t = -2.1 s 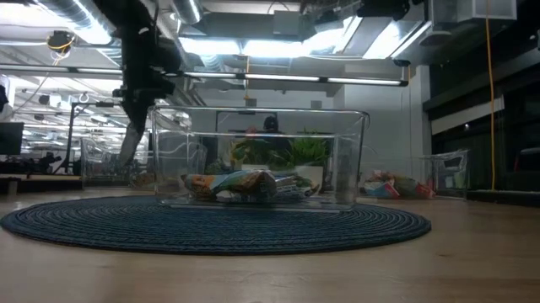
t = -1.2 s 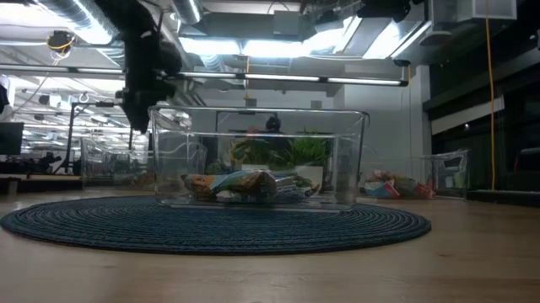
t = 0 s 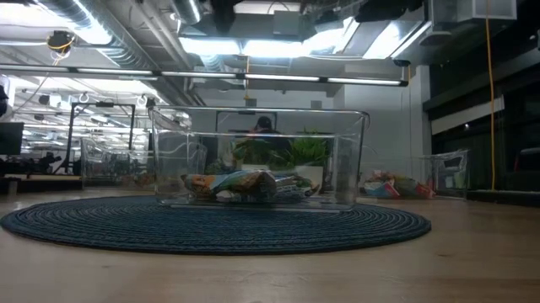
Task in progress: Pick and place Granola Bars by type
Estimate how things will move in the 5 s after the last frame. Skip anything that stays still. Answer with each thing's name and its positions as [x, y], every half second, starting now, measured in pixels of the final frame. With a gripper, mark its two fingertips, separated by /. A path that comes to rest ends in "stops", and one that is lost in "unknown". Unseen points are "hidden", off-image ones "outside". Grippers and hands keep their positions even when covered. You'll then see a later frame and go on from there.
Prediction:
robot's left gripper: outside outside [156, 24]/[156, 24] [140, 13]/[140, 12] [134, 35]/[134, 35] [145, 79]/[144, 79] stops
robot's right gripper: [358, 10]/[354, 17] [355, 14]/[352, 21] [350, 21]/[350, 27] [351, 23]/[351, 30] [356, 33]/[356, 39] [356, 36]/[357, 41] [356, 29]/[357, 36] [405, 16]/[405, 16] [431, 3]/[431, 3] [440, 5]/[440, 5] [436, 66]/[436, 66]

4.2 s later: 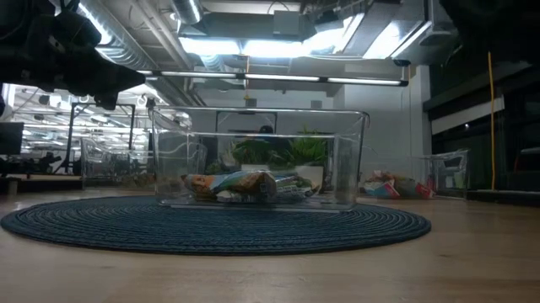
robot's right gripper: outside [439, 34]/[439, 34] [437, 65]/[437, 65] stops

